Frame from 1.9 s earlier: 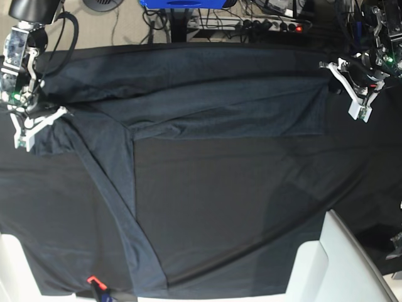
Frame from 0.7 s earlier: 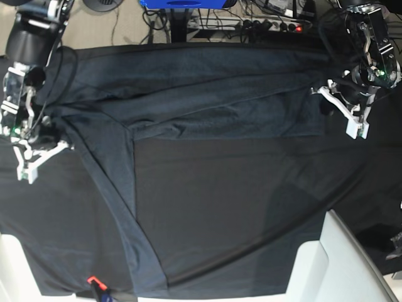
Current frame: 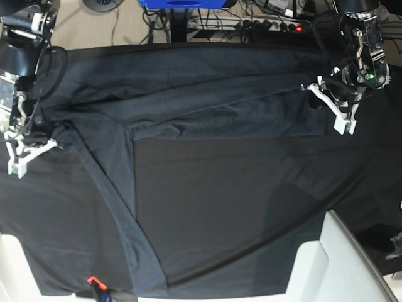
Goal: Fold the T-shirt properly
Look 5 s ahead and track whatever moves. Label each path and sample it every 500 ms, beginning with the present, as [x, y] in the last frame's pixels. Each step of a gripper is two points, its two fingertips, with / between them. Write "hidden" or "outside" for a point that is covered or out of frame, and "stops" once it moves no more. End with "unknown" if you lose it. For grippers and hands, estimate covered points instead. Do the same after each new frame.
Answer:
dark blue long-sleeved T-shirt: [167, 117] [167, 117] [167, 117] [167, 117] [167, 117] [167, 117] [168, 115] [168, 109] stops
robot's left gripper: [313, 107]/[313, 107] [313, 105]/[313, 105] [315, 105]/[315, 105] [344, 110]/[344, 110] [363, 91]/[363, 91] [362, 91]/[361, 91] [364, 93]/[364, 93] [362, 90]/[361, 90] [362, 90]/[362, 90] [364, 90]/[364, 90] [358, 78]/[358, 78]
robot's right gripper: [41, 154]/[41, 154] [55, 141]/[55, 141] [51, 116]/[50, 116] [61, 173]/[61, 173] [112, 191]/[90, 192] [103, 190]/[101, 190] [119, 176]/[118, 176] [127, 118]/[126, 118] [140, 101]/[139, 101] [145, 166]/[124, 170] [132, 194]/[115, 192]

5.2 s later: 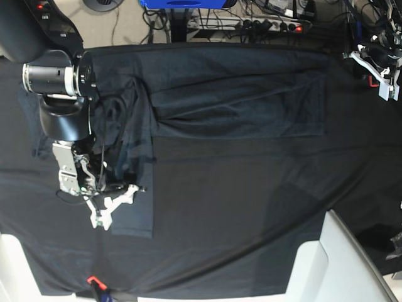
dark blue long-sleeved T-shirt: [168, 108] [168, 108] [168, 108] [168, 107] [170, 104] [172, 97] stops
robot's left gripper: [358, 78]/[358, 78] [358, 79]/[358, 79] [358, 78]/[358, 78] [358, 79]/[358, 79] [373, 74]/[373, 74] [379, 70]/[379, 70] [381, 44]/[381, 44] [382, 43]/[382, 43] [382, 43]/[382, 43] [379, 47]/[379, 47] [377, 56]/[377, 56]
robot's right gripper: [133, 196]/[116, 193] [107, 195]/[90, 191] [127, 197]/[110, 193] [126, 194]/[125, 193] [138, 184]/[137, 184] [205, 129]/[204, 129] [238, 112]/[237, 112] [265, 95]/[264, 96] [264, 95]/[263, 96] [260, 120]/[238, 140] [212, 115]/[210, 116]

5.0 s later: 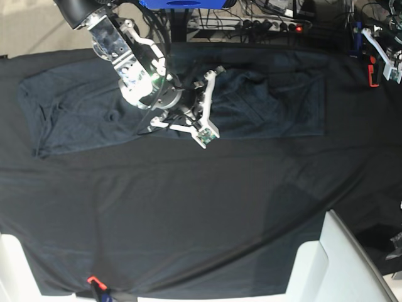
dark blue long-sleeved T-shirt: [172, 97] [172, 97] [172, 97] [172, 97] [172, 97] [172, 97] [171, 97] [184, 96] [193, 95] [179, 96] [167, 96]
robot's left gripper: [377, 56]/[377, 56] [377, 55]/[376, 55] [375, 51]/[375, 51] [365, 74]/[365, 74] [359, 83]/[337, 89] [324, 100]/[303, 101] [302, 94]/[300, 94] [330, 101]/[328, 101] [335, 100]/[333, 99] [266, 103]/[264, 102] [220, 109]/[218, 108]
robot's right gripper: [212, 115]/[210, 116] [245, 93]/[233, 104] [239, 102]/[227, 113] [153, 137]/[135, 144] [132, 99]/[115, 104] [133, 91]/[117, 96] [132, 92]/[116, 97] [132, 92]/[116, 97] [133, 92]/[117, 97] [131, 93]/[114, 98] [99, 102]/[83, 104]

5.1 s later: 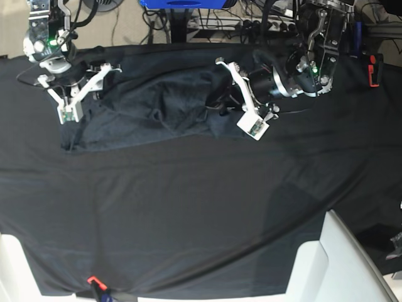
robot's left gripper: [213, 109]/[211, 108] [210, 112]/[209, 111] [199, 117]/[189, 108] [187, 144]/[182, 139] [237, 117]/[236, 117] [231, 104]/[231, 104] [208, 89]/[208, 89] [227, 109]/[227, 109] [328, 119]/[328, 119] [382, 91]/[382, 91] [376, 86]/[376, 86]
robot's right gripper: [100, 101]/[84, 103] [101, 92]/[86, 94] [101, 95]/[86, 97] [101, 97]/[86, 99] [101, 103]/[85, 105] [101, 103]/[85, 104] [101, 103]/[85, 104] [102, 103]/[87, 104] [165, 107]/[160, 111] [207, 91]/[207, 91] [210, 98]/[209, 98]

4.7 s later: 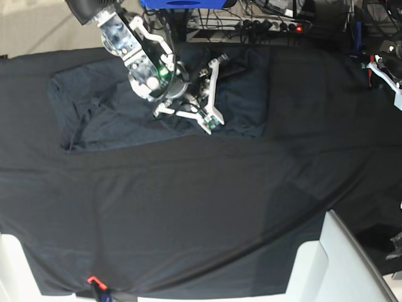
robot's left gripper: [376, 87]/[376, 87] [376, 87]/[376, 87] [376, 87]/[376, 87] [375, 83]/[375, 83] [375, 82]/[374, 82] [375, 82]/[374, 82] [375, 82]/[375, 82] [373, 77]/[373, 77] [373, 84]/[373, 84] stops
robot's right gripper: [212, 97]/[212, 97] [207, 103]/[207, 104] [176, 124]/[176, 125] [170, 138]/[169, 138] [183, 129]/[164, 136] [175, 133]/[173, 133] [170, 135]/[169, 135] [150, 139]/[134, 142] [75, 140]/[45, 140] [56, 128]/[34, 119] [77, 116]/[53, 109]

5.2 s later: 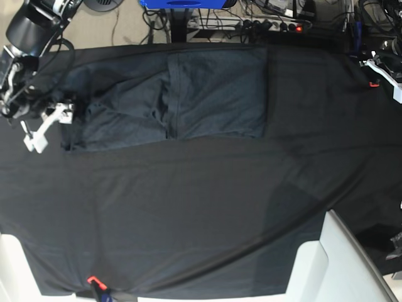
dark blue long-sleeved T-shirt: [161, 96] [162, 96] [163, 96] [163, 96] [167, 96] [176, 95] [185, 94] [207, 93] [210, 93] [215, 93] [215, 93]
robot's left gripper: [372, 81]/[372, 81] [360, 79]/[360, 79] [361, 79]/[361, 79] [361, 79]/[361, 79] [361, 79]/[361, 79] [360, 80]/[360, 80] [361, 81]/[361, 81] [361, 85]/[361, 85] stops
robot's right gripper: [84, 114]/[58, 111] [97, 117]/[71, 114] [106, 106]/[84, 104] [108, 118]/[87, 115] [96, 111]/[86, 110] [94, 115]/[92, 115] [160, 120]/[158, 121] [210, 112]/[207, 113] [204, 104]/[202, 105] [222, 97]/[220, 98] [223, 102]/[221, 103]

